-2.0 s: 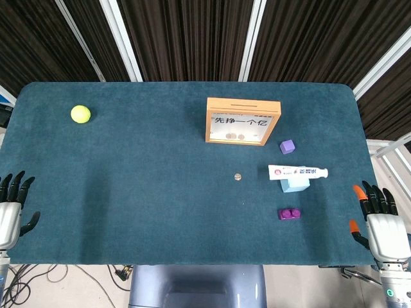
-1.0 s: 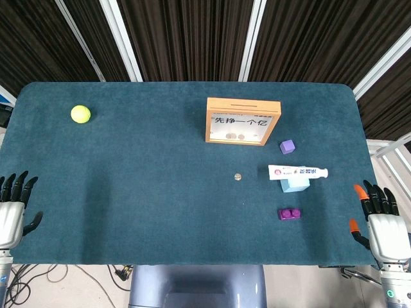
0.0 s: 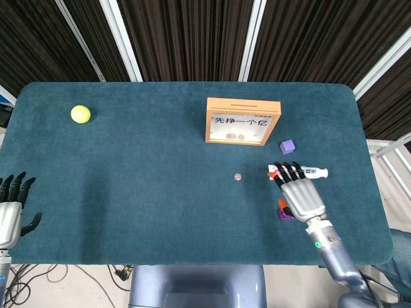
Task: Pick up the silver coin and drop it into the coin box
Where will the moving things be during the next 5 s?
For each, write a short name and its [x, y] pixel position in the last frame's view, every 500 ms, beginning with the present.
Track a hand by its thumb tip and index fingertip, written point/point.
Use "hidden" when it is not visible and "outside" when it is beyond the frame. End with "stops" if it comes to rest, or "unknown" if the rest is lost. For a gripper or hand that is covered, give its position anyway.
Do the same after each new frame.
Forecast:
right robot hand: [280, 200]/[269, 174] [251, 193]/[241, 171] [251, 188]/[244, 169] [252, 183]/[247, 168] [248, 182]/[243, 170] [245, 184]/[240, 173] [243, 185]/[238, 175] stops

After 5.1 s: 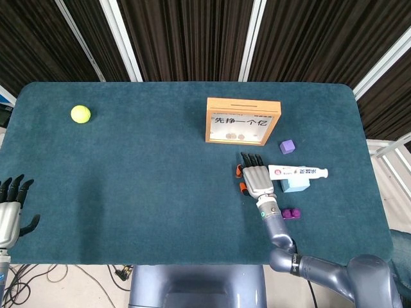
silver coin: [238, 176] [238, 176] [240, 182] [239, 179] [244, 152] [247, 114] [245, 98] [242, 99] [244, 99] [246, 102] [247, 103]
right robot hand: [241, 184]/[238, 175] [241, 184]/[238, 176] [241, 184]/[240, 181] [239, 181]/[239, 178] [245, 154]/[244, 150] [248, 116]/[248, 112] [245, 100]/[245, 97] [244, 101]/[244, 97] [245, 101]/[245, 97] [248, 104]/[248, 100] [249, 105]/[249, 101]

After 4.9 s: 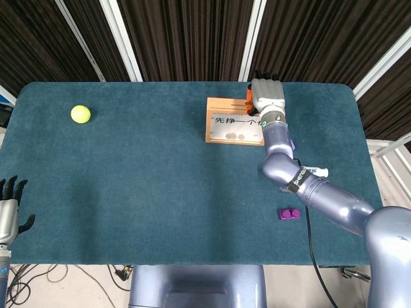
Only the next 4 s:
silver coin: [247, 103] [248, 103] [248, 104] [248, 104] [237, 136] [218, 135] stops
right robot hand: [249, 105]/[249, 101] [249, 105]/[249, 101] [249, 106]/[250, 102] [249, 106]/[250, 102] [249, 106]/[249, 101] [249, 99]/[247, 90] [265, 127]/[262, 105] [303, 182]/[299, 153] [331, 214]/[331, 182]

